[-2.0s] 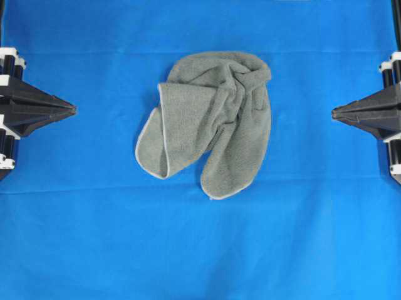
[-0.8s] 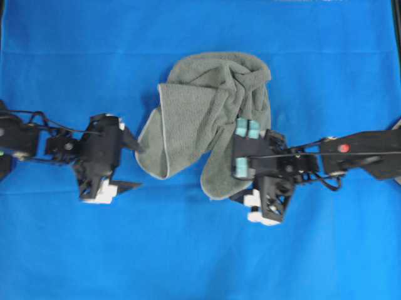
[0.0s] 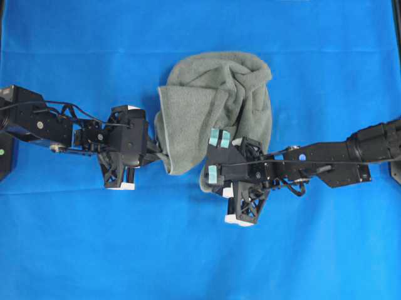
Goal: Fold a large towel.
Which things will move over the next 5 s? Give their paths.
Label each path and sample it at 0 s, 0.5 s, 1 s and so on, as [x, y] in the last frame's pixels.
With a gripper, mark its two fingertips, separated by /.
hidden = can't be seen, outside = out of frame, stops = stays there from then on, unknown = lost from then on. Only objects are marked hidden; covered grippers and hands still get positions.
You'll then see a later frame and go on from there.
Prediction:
grey towel: [215, 120] [206, 120] [180, 100] [187, 76] [193, 89] [199, 102] [198, 99] [190, 117] [183, 131] [183, 136] [182, 138]
robot's left gripper: [154, 151]/[153, 160] [140, 142]/[140, 148] [76, 50]/[77, 59] outside outside outside outside outside/[107, 0] [92, 87]/[94, 89] [74, 141]/[76, 144] [63, 133]/[71, 140]
robot's right gripper: [212, 197]/[213, 182] [216, 199]/[217, 184] [280, 118]/[280, 98] [381, 34]/[379, 11] outside outside outside [317, 47]/[325, 37] [291, 179]/[294, 167] [278, 214]/[281, 202] [270, 228]/[278, 192]

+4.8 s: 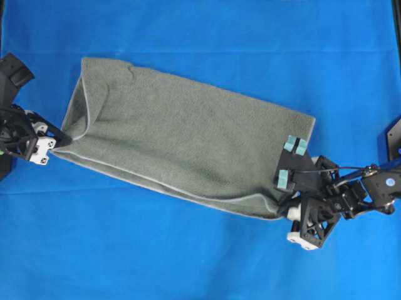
grey towel: [184, 137] [180, 138] [179, 139] [179, 139] [179, 139] [179, 136] [183, 122] [189, 111] [205, 115] [262, 128] [279, 135]
robot's left gripper: [70, 137]/[73, 140] [50, 123]/[65, 140] [56, 75]/[73, 98] [91, 51]/[106, 84] [106, 48]/[119, 77] [106, 77]/[107, 82] [100, 76]/[101, 83] [107, 136]/[107, 143] [171, 222]/[170, 230] [272, 261]/[272, 270] [314, 268]/[314, 276]
robot's right gripper: [275, 219]/[281, 198] [269, 229]/[277, 193] [273, 142]/[292, 112] [272, 118]/[293, 93] [268, 124]/[284, 101] [271, 118]/[277, 109] [282, 100]/[290, 88] [293, 33]/[304, 23] outside outside outside

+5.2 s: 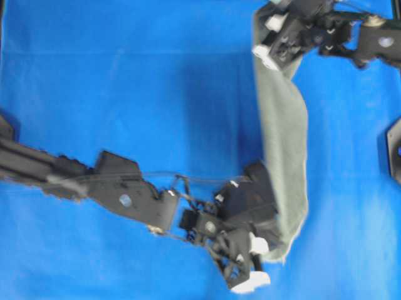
grey towel: [281, 137] [242, 155] [234, 153] [222, 149] [217, 152] [217, 152] [217, 152] [217, 151] [218, 146] [218, 137] [216, 145]
robot's left gripper: [282, 260]/[283, 267] [207, 260]/[208, 266] [196, 246]/[199, 258] [179, 217]/[185, 255] [152, 135]/[150, 178] [142, 46]/[149, 90] outside/[183, 30] [178, 13]/[196, 37] [182, 32]/[185, 37] outside [169, 58]/[171, 65]
robot's right gripper: [259, 5]/outside [207, 29]/[213, 18] [201, 34]/[215, 6] [199, 20]/outside [247, 46]/[265, 2] [281, 54]/[301, 13] [266, 45]/[289, 14] [263, 61]/[282, 33] [261, 56]/[268, 46] [276, 16]/[285, 5] [265, 84]/[271, 70]

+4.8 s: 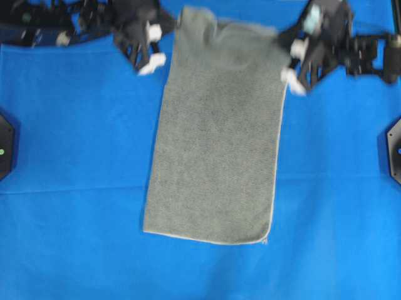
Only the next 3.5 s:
grey towel: [218, 133] [214, 162] [211, 178] stops
robot's left gripper: [178, 11]/[181, 18] [150, 126]/[149, 133] [140, 195]/[138, 202] [147, 195]/[143, 210] [128, 208]/[113, 246] [77, 182]/[52, 229] [50, 129]/[36, 174] [45, 126]/[35, 167]
robot's right gripper: [272, 35]/[280, 22] [259, 151]/[263, 136] [247, 213]/[249, 199] [247, 224]/[251, 196] [255, 261]/[254, 221] [279, 219]/[277, 172] [339, 161]/[340, 115] [338, 133]/[348, 97]

